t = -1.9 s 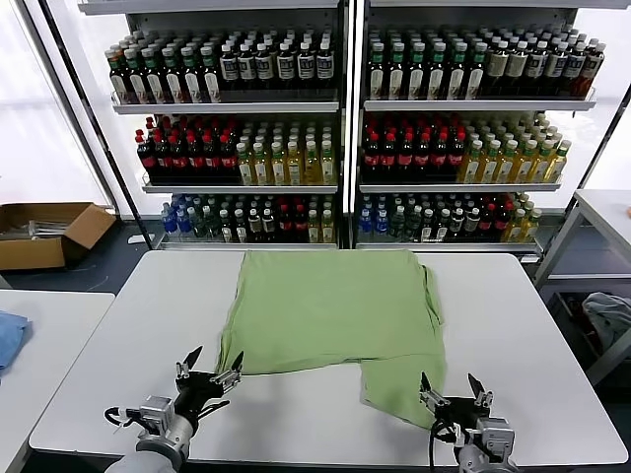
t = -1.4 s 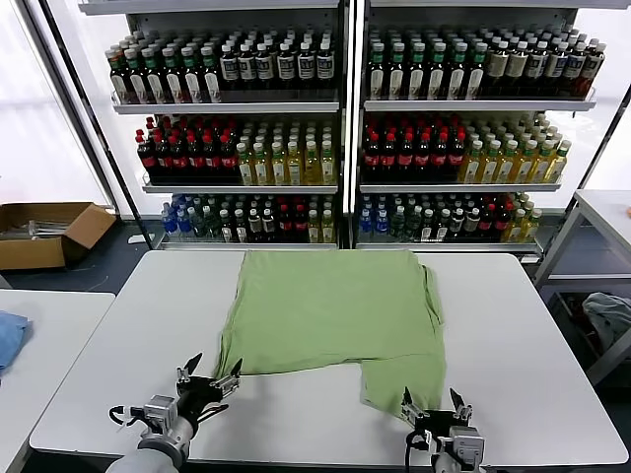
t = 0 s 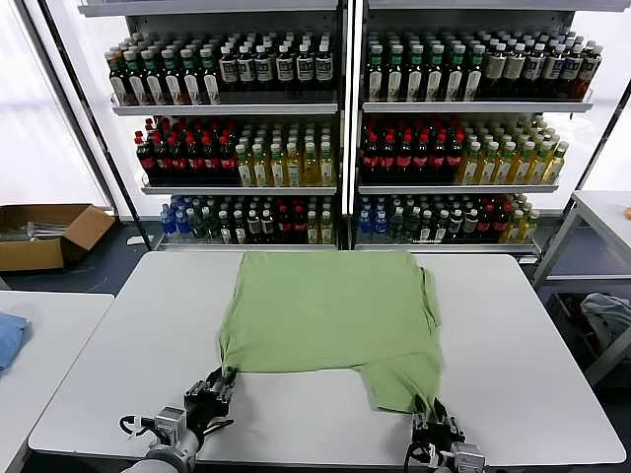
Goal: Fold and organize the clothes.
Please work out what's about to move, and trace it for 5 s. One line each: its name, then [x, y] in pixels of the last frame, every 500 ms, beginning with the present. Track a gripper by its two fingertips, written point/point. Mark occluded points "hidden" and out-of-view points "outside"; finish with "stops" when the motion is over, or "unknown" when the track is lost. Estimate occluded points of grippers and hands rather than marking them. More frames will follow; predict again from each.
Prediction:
green polo shirt: [336, 318] [336, 320] [334, 308] [333, 295] [332, 290] stops
robot's left gripper: [220, 371]/[235, 373] [227, 371]/[229, 371] [224, 345]/[227, 345] [228, 318]/[230, 318] [236, 298]/[238, 298] [244, 294]/[245, 294] [237, 284]/[252, 286] [222, 289]/[255, 293] [218, 303]/[252, 308] [211, 301]/[246, 305] [210, 302]/[244, 305]
robot's right gripper: [435, 412]/[419, 409] [428, 407]/[426, 407] [438, 358]/[435, 358] [440, 310]/[437, 309] [429, 283]/[426, 283] [419, 276]/[416, 276] [423, 270]/[403, 268] [446, 267]/[411, 260] [463, 299]/[426, 293] [461, 312]/[423, 309] [453, 317]/[417, 314]

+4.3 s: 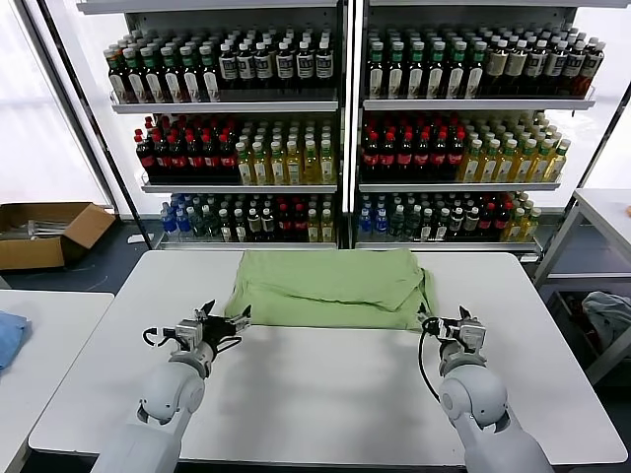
green polo shirt: [331, 289] [331, 289] [331, 289] [332, 294] [334, 305] [338, 334] [341, 359] stops
robot's left gripper: [215, 303]/[249, 307] [211, 301]/[245, 304] [217, 308]/[242, 310] [227, 317]/[232, 317] [222, 320]/[224, 320] [214, 364]/[217, 364] [209, 403]/[215, 405] [200, 375]/[233, 381] [213, 326]/[252, 337] [229, 289]/[261, 299] [229, 283]/[259, 292]
robot's right gripper: [462, 309]/[425, 305] [457, 315]/[420, 312] [446, 320]/[419, 319] [436, 327]/[429, 327] [439, 328]/[436, 328] [463, 382]/[459, 382] [481, 417]/[456, 416] [501, 386]/[454, 382] [459, 307]/[421, 317] [446, 261]/[413, 270] [432, 257]/[400, 264]

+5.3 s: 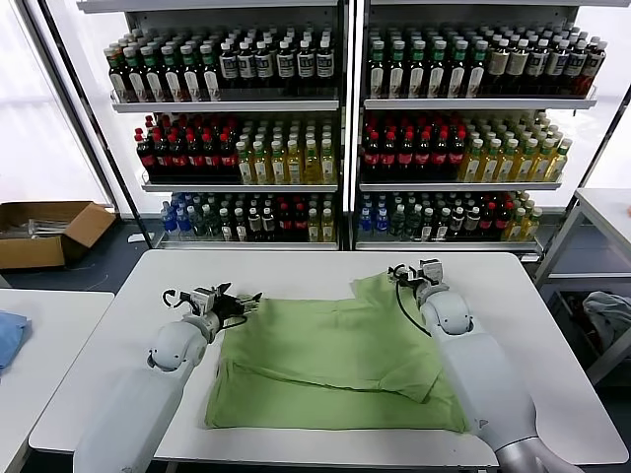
green polo shirt: [340, 360] [340, 360] [340, 360] [340, 361] [340, 361] [339, 361] [340, 368] [341, 378] [341, 383] stops
robot's left gripper: [231, 284]/[260, 293] [228, 289]/[257, 297] [236, 297]/[251, 301] [248, 310]/[250, 311] [245, 296]/[246, 296] [237, 293]/[238, 294] [238, 306]/[240, 306] [242, 332]/[244, 332] [241, 345]/[243, 346] [239, 347]/[242, 348] [226, 338]/[246, 344]
robot's right gripper: [424, 262]/[393, 267] [416, 273]/[386, 277] [410, 280]/[393, 282] [406, 285]/[401, 286] [404, 278]/[401, 278] [407, 263]/[405, 263] [428, 284]/[425, 284] [444, 316]/[442, 316] [446, 343]/[444, 343] [448, 356]/[445, 355] [466, 355]/[442, 354]

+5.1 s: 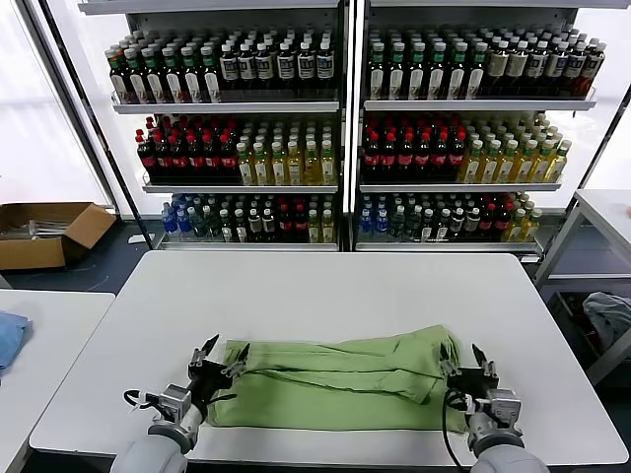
green polo shirt: [341, 383] [341, 383] [341, 383] [338, 383] [332, 382] [225, 370] [180, 365] [195, 365] [204, 365] [212, 365] [217, 365]
robot's left gripper: [221, 337]/[246, 344] [209, 350]/[247, 354] [205, 360]/[242, 360] [217, 366]/[245, 367] [229, 364]/[235, 365] [146, 340]/[149, 340] [44, 317]/[48, 317] [152, 327]/[155, 328] [222, 335]/[224, 336] [248, 336]/[251, 336] [271, 346]/[286, 350]
robot's right gripper: [474, 348]/[445, 346] [500, 328]/[455, 324] [494, 325]/[449, 322] [491, 324]/[445, 321] [491, 321]/[446, 318] [491, 320]/[446, 317] [494, 320]/[449, 317] [497, 323]/[450, 319] [500, 330]/[452, 325] [500, 337]/[451, 333] [493, 337]/[446, 333]

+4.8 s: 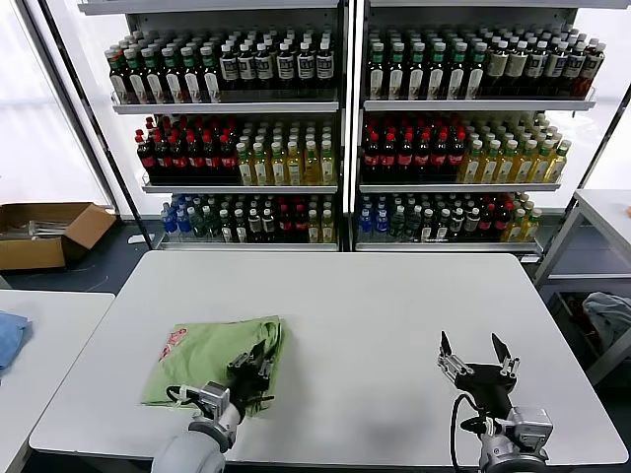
green polo shirt: [217, 365] [217, 365] [217, 365] [217, 365] [218, 365] [221, 365] [223, 365] [161, 358] [91, 344] [165, 348] [239, 359]
robot's left gripper: [261, 340]/[268, 342] [281, 348]/[308, 352] [210, 312]/[249, 315] [161, 334]/[199, 334] [154, 350]/[190, 347] [172, 356]/[188, 353] [183, 357]/[185, 357] [119, 338]/[121, 338] [36, 307]/[39, 307] [163, 320]/[165, 320] [294, 343]/[297, 344]
robot's right gripper: [496, 338]/[448, 334] [489, 336]/[442, 332] [477, 330]/[431, 328] [471, 330]/[425, 329] [466, 329]/[421, 329] [466, 330]/[421, 330] [466, 327]/[421, 327] [467, 323]/[422, 323] [466, 324]/[421, 324] [480, 332]/[434, 330] [494, 342]/[447, 338]

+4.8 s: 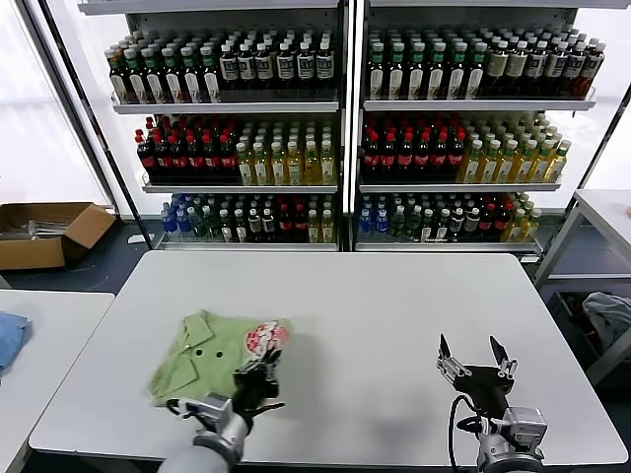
green polo shirt: [219, 361] [268, 357] [272, 357] [271, 357] [270, 357] [279, 356] [323, 353] [334, 353] stops
robot's left gripper: [257, 343]/[260, 343] [314, 327]/[323, 329] [295, 312]/[328, 317] [223, 316]/[264, 318] [198, 322]/[240, 323] [192, 323]/[234, 324] [198, 326]/[241, 326] [203, 328]/[246, 329] [203, 333]/[246, 334] [205, 339]/[247, 340] [200, 332]/[244, 333]
robot's right gripper: [492, 339]/[445, 336] [491, 342]/[444, 339] [445, 347]/[404, 343] [376, 339]/[343, 332] [339, 343]/[318, 336] [331, 347]/[328, 346] [373, 341]/[371, 341] [419, 328]/[397, 328] [404, 333]/[370, 327] [394, 347]/[362, 337] [424, 320]/[387, 315]

